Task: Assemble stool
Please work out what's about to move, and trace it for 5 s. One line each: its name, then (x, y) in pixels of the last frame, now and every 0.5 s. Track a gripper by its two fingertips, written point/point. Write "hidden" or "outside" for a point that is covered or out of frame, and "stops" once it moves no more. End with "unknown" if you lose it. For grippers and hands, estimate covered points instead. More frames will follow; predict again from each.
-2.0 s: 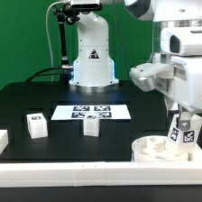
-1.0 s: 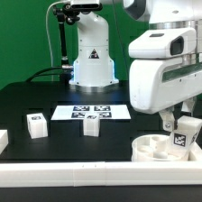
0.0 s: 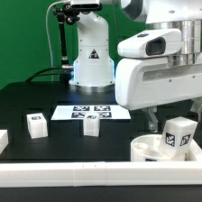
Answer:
gripper: (159, 130)/(190, 123) (147, 114)/(178, 108) (137, 108)/(169, 103) (92, 113)/(126, 109) (76, 117)/(110, 113) (72, 117)/(105, 116) (69, 118)/(101, 118) (75, 116)/(105, 115) (76, 117)/(106, 115) (78, 126)/(107, 124) (78, 129)/(106, 128)

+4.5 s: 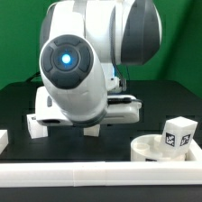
white stool leg with tags: (92, 124) (92, 124) (94, 122) (97, 119) (105, 109) (108, 104) (105, 110) (105, 111) (118, 104) (124, 102) (123, 112)
gripper: (78, 126)/(107, 124) (78, 129)/(106, 128) (85, 130)/(100, 130) (90, 125)/(105, 125) (102, 101)/(118, 99) (100, 106)/(116, 104) (95, 109)/(112, 108) (93, 104)/(111, 104) (103, 93)/(122, 93) (115, 91)/(134, 91) (116, 98)/(134, 99)

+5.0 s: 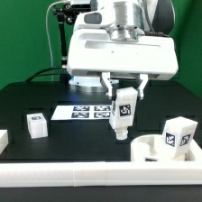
white stool leg with tags: (178, 138) (178, 138) (178, 138) (178, 138) (178, 137) (175, 137) (164, 135) (161, 134) (163, 134) stops
white stool leg with tags: (123, 112) (146, 115) (147, 116) (149, 117) (147, 119) (144, 121) (134, 123) (131, 124) stops
round white stool seat: (158, 151) (158, 151) (158, 151) (158, 151) (158, 151) (156, 150) (146, 149) (144, 148) (146, 148) stops
gripper: (116, 98)/(134, 99) (140, 102)/(157, 103) (136, 102)/(152, 103) (148, 104)/(163, 105) (142, 107)/(158, 108) (141, 109)/(157, 110) (130, 111)/(147, 113) (126, 113)/(142, 115) (129, 113)/(146, 115) (122, 106)/(154, 108) (119, 96)/(152, 99)

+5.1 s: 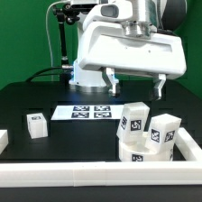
gripper: (119, 96)/(152, 99) (125, 101)/(158, 101) (118, 104)/(150, 101) (117, 104)/(148, 101) (115, 106)/(135, 101) (117, 106)/(132, 100) (122, 107)/(132, 100) (113, 108)/(119, 104) (114, 110)/(115, 105) (117, 113)/(113, 107) (132, 116)/(121, 109)

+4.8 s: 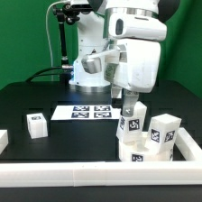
white stool leg with tags: (163, 134) (163, 134) (163, 135) (160, 137) (146, 140) (142, 142) (140, 142) (140, 142) (140, 142) (141, 142) (144, 142)
white stool leg with tags: (131, 124) (131, 124) (131, 124) (130, 124) (127, 125) (126, 126) (125, 127) (124, 127) (123, 127) (124, 126) (127, 126)
round white stool seat: (146, 148) (146, 148) (146, 149) (146, 150) (141, 152) (139, 153) (139, 153) (139, 153) (140, 153) (143, 153) (147, 153)
gripper: (126, 115)/(116, 108) (134, 118)/(123, 111) (130, 118)/(125, 114) (127, 118)/(127, 114) (119, 118)/(128, 114) (117, 119)/(131, 116) (114, 118)/(132, 117) (115, 117)/(134, 118) (118, 116)/(136, 119) (121, 116)/(134, 121) (129, 116)/(138, 121)

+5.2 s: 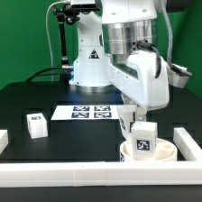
white stool leg with tags: (145, 142) (152, 141) (152, 140) (149, 140) (148, 141) stops
white stool leg with tags: (130, 126) (139, 126) (146, 125) (148, 125) (138, 125) (135, 125) stops
round white stool seat: (148, 153) (157, 153) (161, 152) (161, 152) (156, 152) stops
gripper: (132, 115)/(139, 121) (145, 115)/(146, 122) (154, 115)/(150, 121) (156, 114)/(150, 121) (156, 109)/(150, 120) (157, 103)/(152, 113) (147, 100)/(164, 108) (141, 102)/(168, 107) (133, 103)/(170, 104) (129, 105)/(167, 102) (127, 106)/(159, 100)

